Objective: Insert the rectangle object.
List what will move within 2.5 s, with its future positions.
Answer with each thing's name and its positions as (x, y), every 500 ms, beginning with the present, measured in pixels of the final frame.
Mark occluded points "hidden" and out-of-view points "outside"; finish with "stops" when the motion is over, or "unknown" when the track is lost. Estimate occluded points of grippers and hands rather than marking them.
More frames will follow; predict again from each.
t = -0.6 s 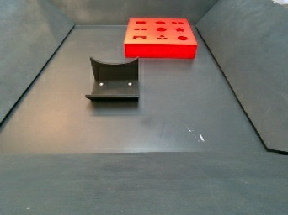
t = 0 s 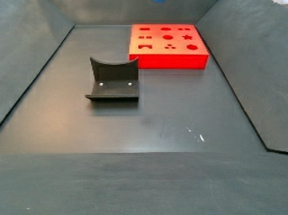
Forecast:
blue rectangular peg: (158, 1) hidden (146, 4) (140, 7) (144, 11) (145, 14)

